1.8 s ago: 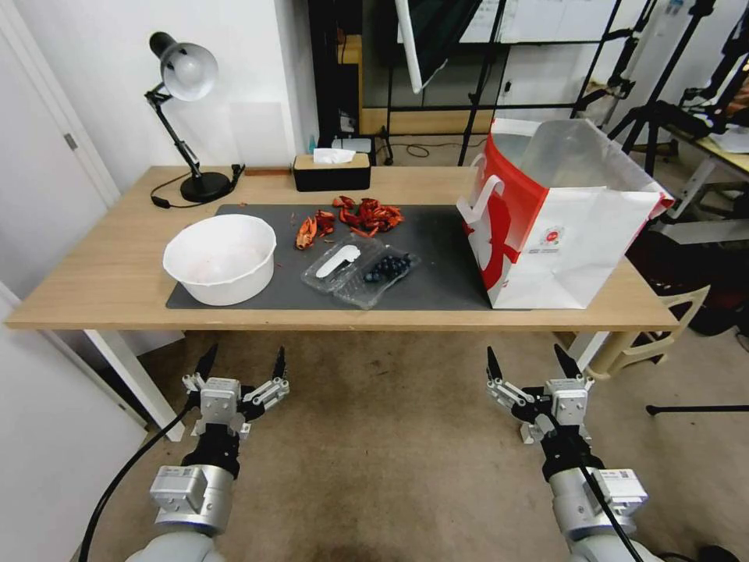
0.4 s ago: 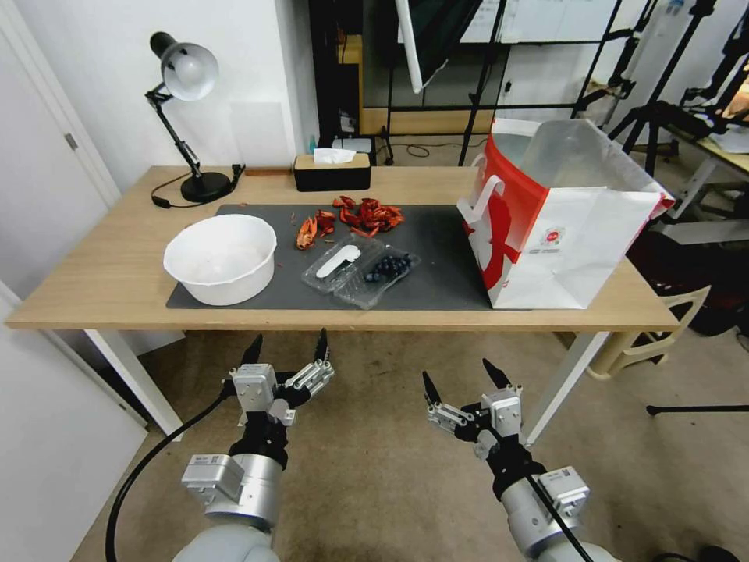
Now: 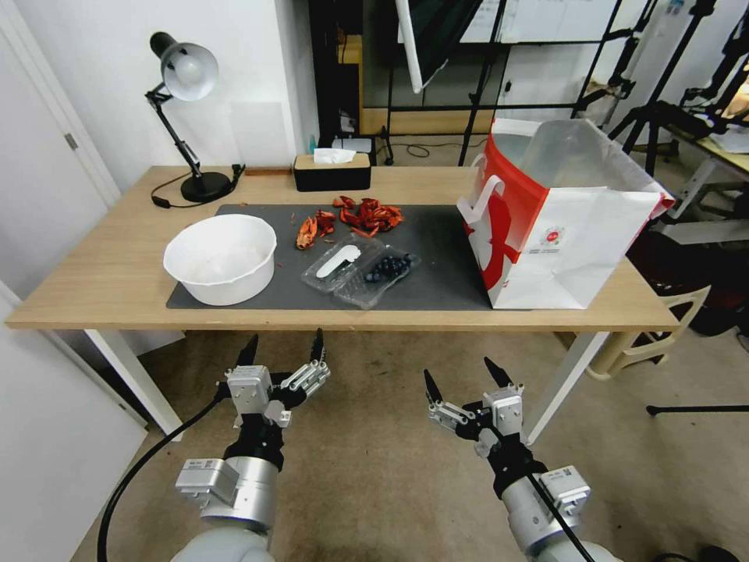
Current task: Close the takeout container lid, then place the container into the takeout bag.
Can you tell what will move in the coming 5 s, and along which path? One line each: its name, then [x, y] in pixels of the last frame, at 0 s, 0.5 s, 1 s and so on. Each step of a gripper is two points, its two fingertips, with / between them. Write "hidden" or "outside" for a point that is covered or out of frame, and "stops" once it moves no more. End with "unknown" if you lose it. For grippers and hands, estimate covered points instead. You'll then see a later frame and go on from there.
clear plastic takeout container: [360, 270] [360, 270] [360, 270] [360, 270] [360, 270] [360, 270] [360, 270] [360, 270] [368, 271] [376, 272] [384, 269]
robot's left gripper: [259, 336]/[320, 330] [260, 338]/[320, 332] [291, 335]/[332, 317] [327, 305]/[348, 279] [335, 290]/[355, 264] [334, 296]/[356, 268] [339, 292]/[359, 262] [343, 290]/[362, 260] [359, 287]/[377, 255] [376, 292]/[394, 259] [383, 291]/[401, 258]
robot's right gripper: [484, 360]/[426, 373] [486, 361]/[429, 373] [482, 359]/[425, 371] [485, 359]/[428, 370] [497, 364]/[440, 374] [499, 366]/[442, 376] [500, 369]/[443, 378] [501, 374]/[445, 383] [502, 376]/[445, 385] stops

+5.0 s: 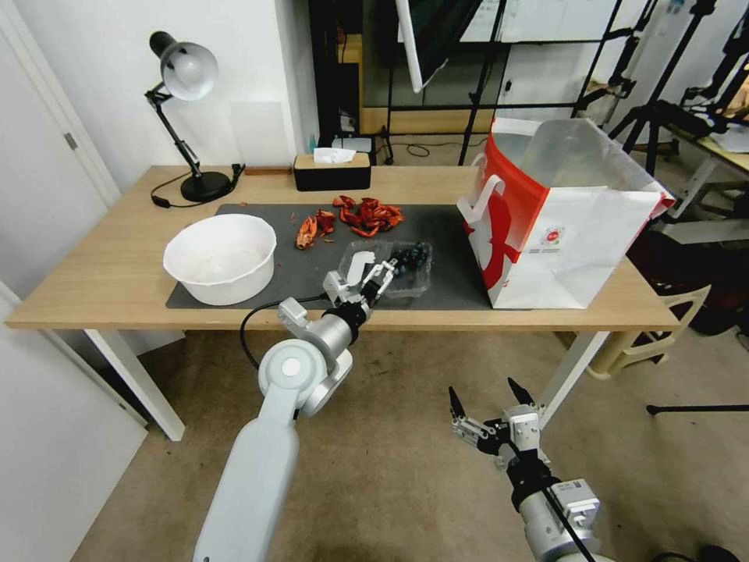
robot's left gripper: [383, 291]/[401, 258] [386, 291]/[405, 259] [385, 303]/[404, 271] [371, 323]/[393, 292] [307, 338]/[350, 332] [265, 354]/[317, 368] [262, 355]/[315, 369] [298, 343]/[340, 335] [330, 332]/[362, 302] [347, 313]/[374, 278] [355, 316]/[381, 282]

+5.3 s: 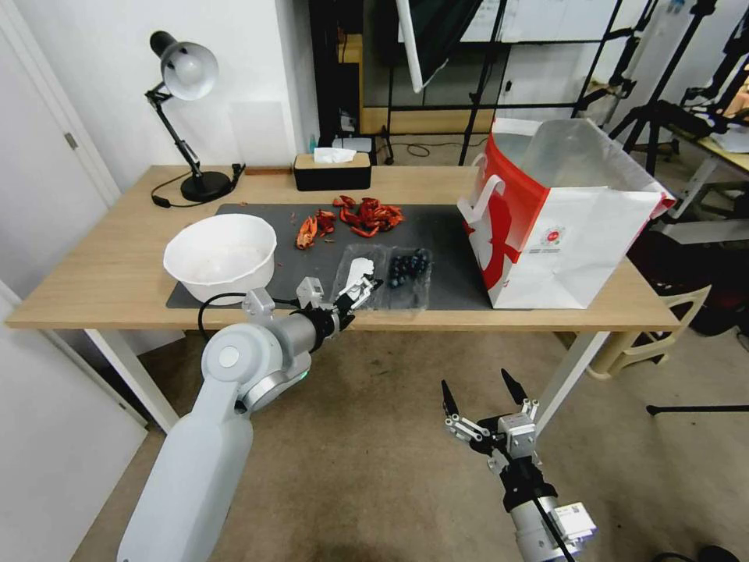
clear plastic takeout container: [380, 278] [380, 278] [381, 277] [384, 270] [391, 263] [408, 264] [417, 266] [418, 266] stops
robot's left gripper: [357, 317]/[383, 282] [361, 318]/[386, 283] [363, 313]/[386, 277] [365, 296]/[385, 262] [363, 273]/[402, 270] [380, 266]/[420, 272] [415, 269]/[455, 283] [423, 285]/[461, 291] [429, 282]/[449, 281] [438, 284]/[442, 283] [436, 292]/[436, 292]
robot's right gripper: [500, 372]/[443, 383] [504, 372]/[447, 383] [504, 374]/[447, 384] [504, 376]/[448, 387] [506, 380]/[449, 391] [509, 380]/[450, 391] [513, 380]/[454, 391] [509, 377]/[450, 389] [504, 377]/[445, 390] [503, 378]/[445, 391] [499, 359]/[440, 370]

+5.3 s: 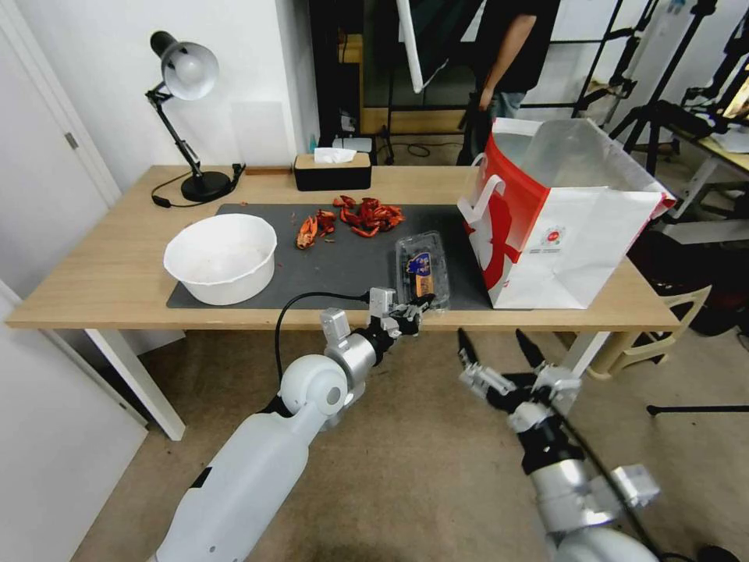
robot's left gripper: [433, 296]/[433, 296] [429, 300]/[430, 300] [429, 300]/[429, 300] [425, 296]/[426, 296] [419, 296]/[419, 296] [419, 296]/[419, 296] [419, 295]/[419, 296] [418, 294]/[418, 294] [419, 293]/[419, 293] [417, 292]/[417, 292] [391, 286]/[391, 286]
robot's right gripper: [518, 330]/[463, 328] [514, 300]/[479, 281] [468, 296]/[441, 274] [451, 282]/[421, 261] [445, 286]/[412, 265] [451, 278]/[418, 258] [456, 283]/[421, 264] [446, 291]/[412, 270] [436, 289]/[418, 277] [427, 284]/[427, 284] [426, 279]/[426, 279]

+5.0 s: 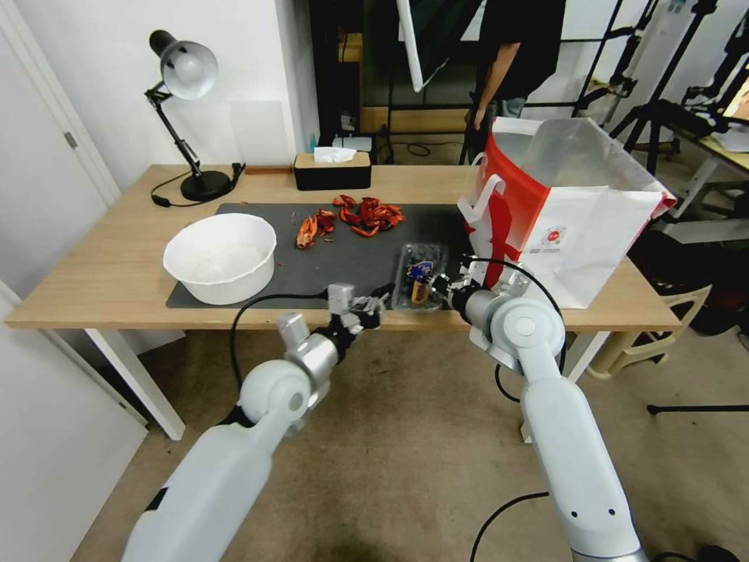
clear plastic takeout container: [420, 278] [413, 237] [438, 172] [482, 111] hidden hidden hidden hidden hidden hidden hidden
robot's left gripper: [391, 286]/[391, 286] [337, 296]/[347, 299] [253, 326]/[293, 330] [234, 349]/[282, 350] [244, 346]/[291, 347] [256, 337]/[302, 339] [261, 339]/[306, 341] [257, 334]/[302, 336] [247, 334]/[294, 335] [243, 340]/[290, 341] [243, 341]/[291, 342]
robot's right gripper: [426, 279]/[426, 279] [418, 253]/[418, 253] [432, 169]/[432, 169] [561, 88]/[560, 88] [599, 129]/[598, 128] [607, 168]/[581, 156] [611, 136]/[559, 122] [543, 174]/[489, 181] [517, 276]/[464, 287] [510, 331]/[456, 335] [495, 338]/[442, 341]

